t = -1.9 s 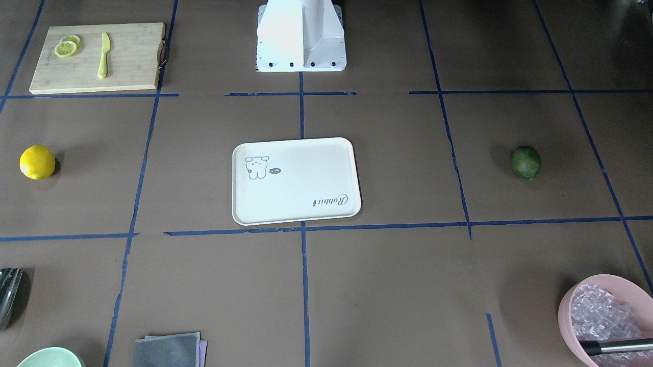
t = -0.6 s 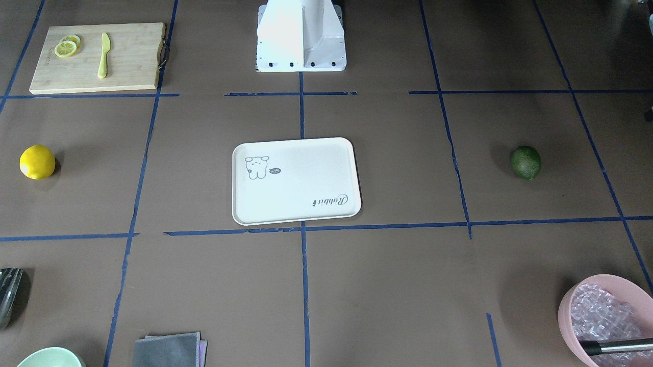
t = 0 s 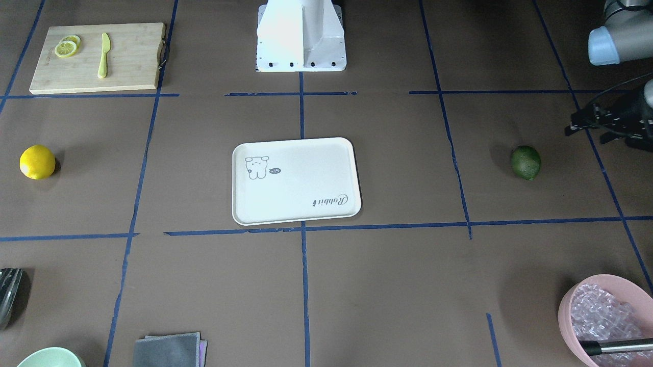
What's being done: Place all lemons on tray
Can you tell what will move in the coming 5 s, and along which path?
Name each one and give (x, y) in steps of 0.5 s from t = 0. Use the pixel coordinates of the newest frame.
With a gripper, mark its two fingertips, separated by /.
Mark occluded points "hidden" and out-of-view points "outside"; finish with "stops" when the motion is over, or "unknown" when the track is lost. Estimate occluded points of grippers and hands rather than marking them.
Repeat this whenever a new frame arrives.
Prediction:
green lime: (525, 162) (525, 162) (525, 162) (525, 162) (495, 156) (426, 155) (329, 158) (324, 162) (328, 167) stops
robot's left gripper: (605, 136)/(571, 129) (567, 151)/(532, 149) (548, 159)/(514, 157) (536, 164)/(508, 162) (520, 158)/(495, 156) (413, 146)/(390, 146) (333, 159)/(309, 161) (334, 168)/(311, 171) (339, 170)/(315, 173) (349, 168)/(316, 171) (397, 155)/(361, 155)

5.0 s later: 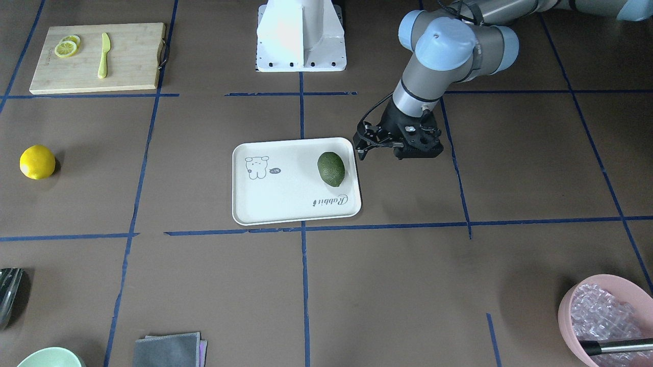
yellow lemon: (38, 162) (38, 162) (38, 162) (38, 162) (38, 162) (38, 163) (39, 163) (80, 168) (131, 171) (187, 172) (243, 172)
robot's left gripper: (396, 155)/(360, 155) (418, 148)/(381, 148) (441, 148)/(403, 147) (446, 146)/(408, 145) (453, 143)/(414, 142) (484, 137)/(444, 135) (531, 132)/(488, 129) (607, 124)/(561, 118) outside/(604, 107) stops
robot's right gripper: outside outside (28, 168)/outside (49, 166)/(13, 173) (56, 168)/(20, 174) (63, 167)/(27, 174) (63, 168)/(36, 173) (84, 168)/(58, 174) (191, 174)/(166, 176) (267, 176)/(242, 175) (272, 177)/(248, 176)

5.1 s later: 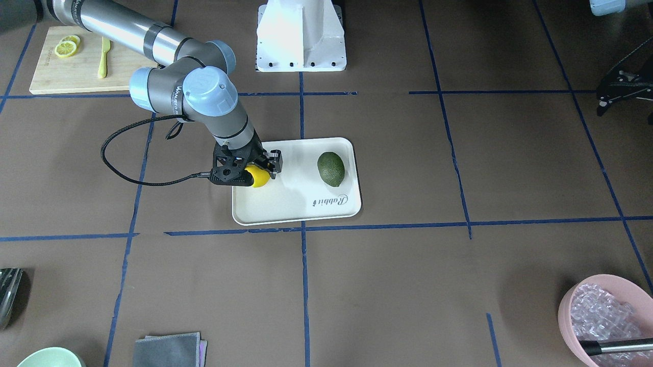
robot's left gripper: outside/(606, 106) outside/(605, 106) outside/(605, 106) outside/(605, 106) outside/(606, 103) outside/(646, 105) outside outside outside stops
robot's right gripper: (273, 177)/(248, 176) (272, 178)/(248, 177) (275, 174)/(244, 173) (256, 148)/(221, 147) (177, 134)/(139, 136) (35, 136)/outside outside outside outside outside outside

